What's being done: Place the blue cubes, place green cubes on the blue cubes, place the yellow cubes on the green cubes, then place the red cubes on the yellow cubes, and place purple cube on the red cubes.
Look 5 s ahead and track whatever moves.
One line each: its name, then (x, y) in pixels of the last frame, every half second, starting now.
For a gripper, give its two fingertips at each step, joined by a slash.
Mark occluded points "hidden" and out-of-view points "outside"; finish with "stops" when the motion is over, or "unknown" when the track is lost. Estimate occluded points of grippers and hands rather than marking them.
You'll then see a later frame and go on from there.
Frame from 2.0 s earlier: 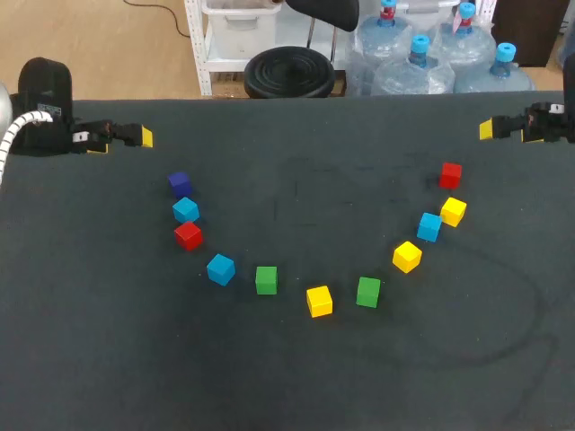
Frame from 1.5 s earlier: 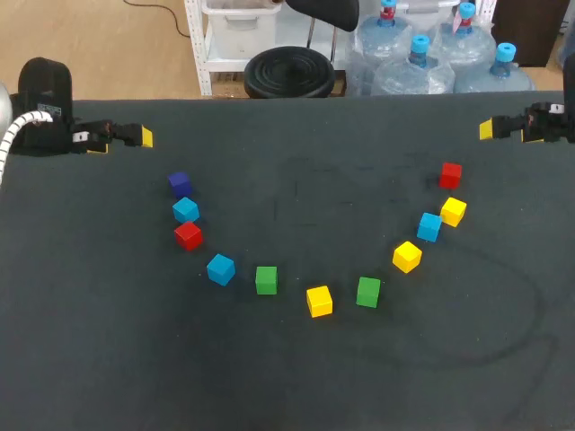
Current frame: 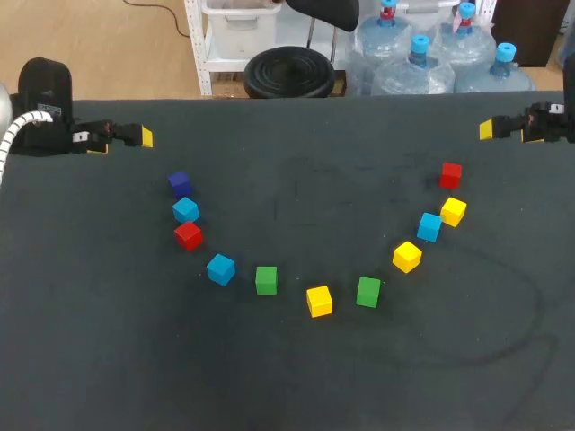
light blue cube: (429, 227) (429, 227) (429, 227) (429, 227) (429, 227) (429, 227) (429, 227) (428, 226) (420, 217) (390, 213) (357, 214)
robot's right gripper: (484, 134)/(524, 137) (484, 134)/(524, 137) (484, 135)/(523, 138) (443, 175)/(478, 154) (449, 203)/(466, 166) (451, 246)/(445, 205) (438, 247)/(428, 208) (433, 242)/(428, 204) (427, 227)/(426, 213) (393, 220)/(391, 206) (344, 218)/(343, 204)

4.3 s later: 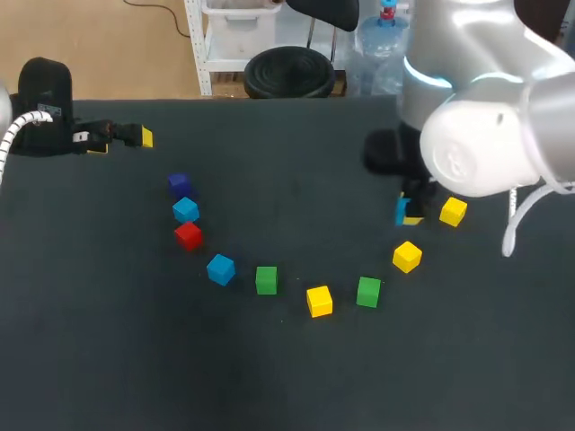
light blue cube: (407, 212) (365, 215) (345, 213) (333, 213) stops
robot's left gripper: (105, 147)/(147, 142) (105, 147)/(147, 142) (105, 147)/(147, 142) (105, 147)/(147, 142) (105, 147)/(147, 142) (105, 147)/(147, 142) (105, 147)/(147, 142) (105, 147)/(147, 142) (105, 147)/(147, 142) (137, 177)/(178, 194) (174, 183)/(205, 216)
robot's right gripper: (409, 221)/(407, 207) (367, 224)/(365, 210) (338, 220)/(337, 207) (336, 223)/(335, 209) (335, 208)/(341, 174) (392, 132)/(414, 102) (435, 98)/(466, 77) (459, 99)/(494, 84) stops

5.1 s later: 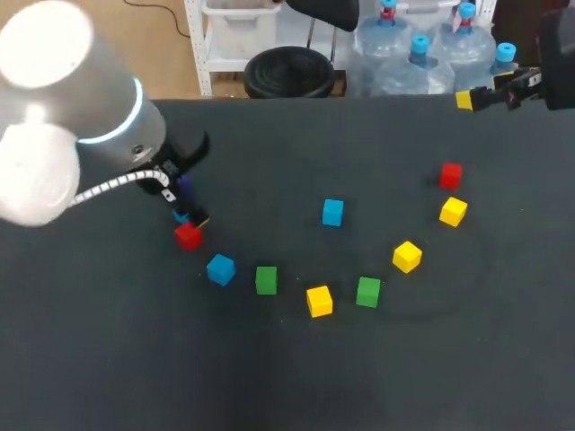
light blue cube: (186, 211) (186, 211) (186, 211) (186, 211) (186, 211) (186, 211) (186, 211) (191, 213) (207, 203) (233, 197) (263, 200)
robot's left gripper: (173, 186)/(201, 221) (178, 188)/(192, 225) (182, 175)/(196, 208) (169, 180)/(201, 208) (164, 184)/(207, 208) (161, 197)/(206, 219) (165, 195)/(206, 219) (182, 204)/(201, 215) (192, 199)/(204, 208) (240, 174)/(247, 188) (272, 191)/(271, 207)

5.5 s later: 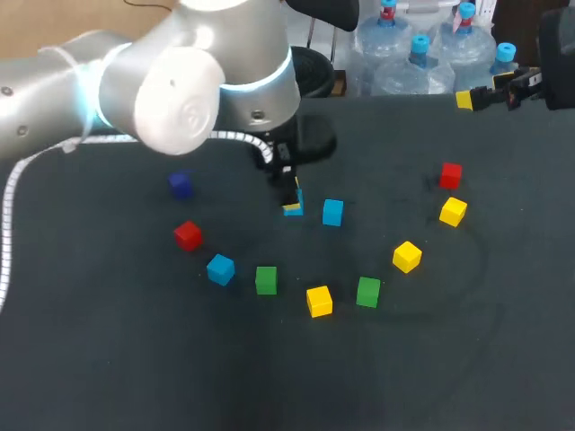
light blue cube: (293, 203) (300, 206) (303, 211) (305, 210) stops
robot's left gripper: (293, 191)/(293, 205) (300, 193)/(301, 206) (303, 201)/(304, 214) (303, 199)/(305, 212) (307, 202)/(308, 214) (306, 200)/(309, 222) (315, 186)/(321, 223) (322, 191)/(327, 228) (327, 195)/(332, 221) (328, 204)/(330, 216) (327, 202)/(329, 215)

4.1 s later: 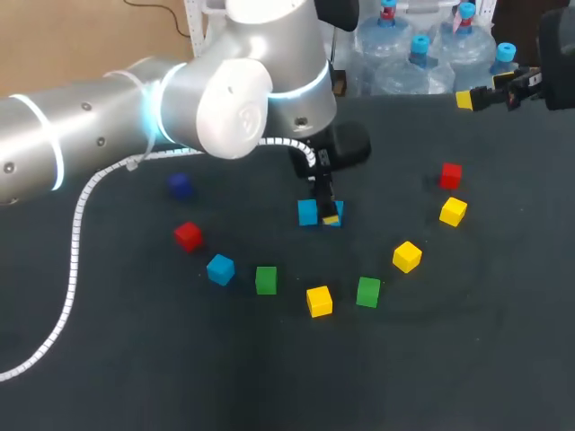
robot's left gripper: (328, 199)/(331, 219) (328, 203)/(330, 216) (326, 201)/(329, 214) (325, 200)/(328, 212) (324, 201)/(327, 214) (323, 202)/(327, 215) (322, 182)/(332, 214) (284, 162)/(299, 199) (294, 171)/(304, 213) (299, 182)/(307, 224) (301, 187)/(304, 227)

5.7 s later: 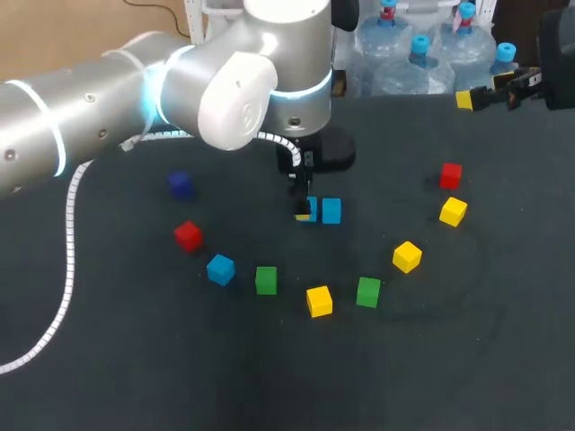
robot's left gripper: (304, 194)/(303, 216) (306, 195)/(305, 214) (306, 202)/(305, 215) (306, 202)/(305, 215) (306, 203)/(305, 216) (308, 203)/(306, 216) (308, 194)/(306, 224) (302, 171)/(307, 209) (248, 162)/(270, 199) (202, 184)/(241, 216) (194, 213)/(239, 240)

